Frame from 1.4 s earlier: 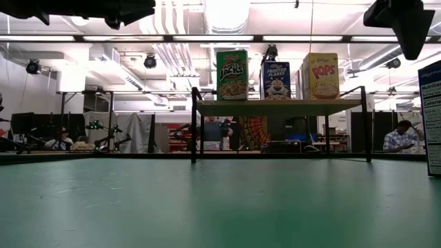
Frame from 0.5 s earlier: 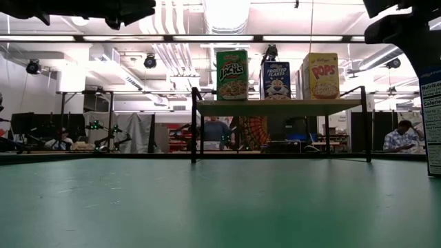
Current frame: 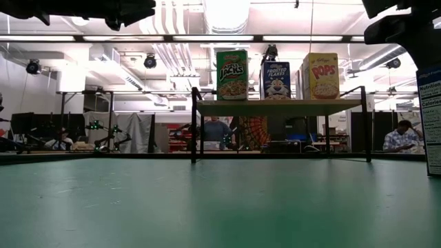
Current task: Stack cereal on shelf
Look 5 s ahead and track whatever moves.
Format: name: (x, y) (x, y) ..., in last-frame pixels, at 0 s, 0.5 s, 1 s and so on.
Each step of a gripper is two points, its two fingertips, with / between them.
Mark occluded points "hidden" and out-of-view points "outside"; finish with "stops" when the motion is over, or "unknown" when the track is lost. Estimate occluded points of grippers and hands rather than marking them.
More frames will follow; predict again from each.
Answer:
blue Frosted Flakes box: (436, 119) (374, 79) (311, 40) (271, 19) (266, 25) (269, 36) (276, 51) (282, 66) (284, 73) stops
robot's right gripper: outside/(440, 84) outside/(424, 61) (332, 15)/(330, 28) outside (264, 8)/(262, 15) (267, 20)/(265, 23) (271, 36)/(270, 37) (276, 49)/(275, 49) (282, 61)/(279, 61) (279, 60)/(275, 60) (274, 60)/(271, 59)

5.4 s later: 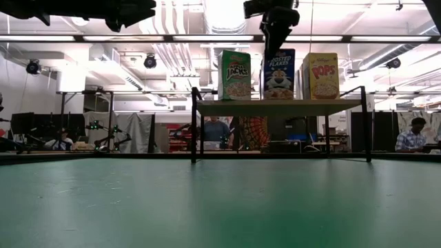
robot's right gripper: (272, 59)/(269, 59) (272, 60)/(269, 58) (269, 51)/(267, 50) (265, 33)/(264, 34) (266, 44)/(266, 44) (269, 55)/(269, 55) stops

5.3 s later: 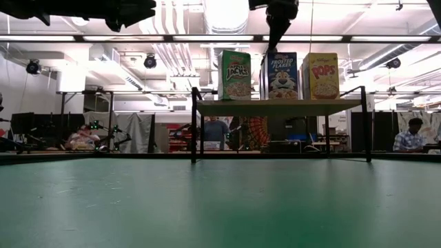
robot's left gripper: (155, 12)/(155, 5) (164, 19)/(164, 12) (174, 26)/(175, 20) (183, 36)/(184, 27) (204, 41)/(206, 32) (219, 43)/(222, 35) (222, 53)/(226, 47) (226, 56)/(227, 55) (227, 61)/(227, 61) (225, 63)/(225, 63) (224, 64)/(224, 64)
robot's right gripper: (272, 51)/(272, 51) (256, 26)/(256, 26) (253, 23)/(253, 23) (269, 34)/(269, 34) (287, 36)/(287, 36) (297, 32)/(297, 32) stops

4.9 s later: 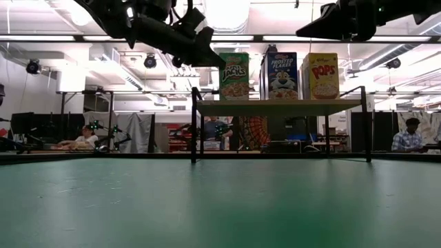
robot's left gripper: (224, 63)/(224, 63) (224, 64)/(224, 64) (224, 64)/(224, 64) (224, 64)/(224, 64) (224, 60)/(224, 60) (213, 52)/(213, 52) (211, 61)/(211, 61) (213, 54)/(213, 54) (184, 23)/(184, 23) (151, 18)/(151, 18) (132, 26)/(132, 26)
robot's right gripper: (297, 33)/(297, 33) (297, 33)/(297, 33) (297, 33)/(297, 33) (297, 33)/(297, 33) (297, 33)/(297, 33) (297, 33)/(297, 33) (297, 33)/(297, 33) (297, 35)/(297, 35) (320, 19)/(320, 19) outside (355, 10)/(354, 10)

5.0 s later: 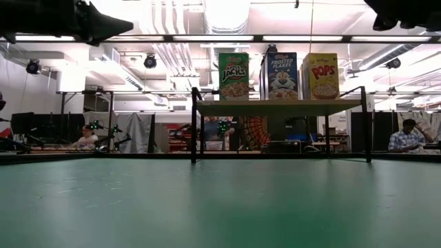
robot's left gripper: (133, 26)/(133, 26) (121, 40)/(121, 40) (117, 49)/(117, 49) (119, 54)/(119, 54) stops
robot's right gripper: (355, 11)/(354, 11) (348, 40)/(348, 40) (345, 57)/(345, 57) (345, 64)/(345, 64) stops

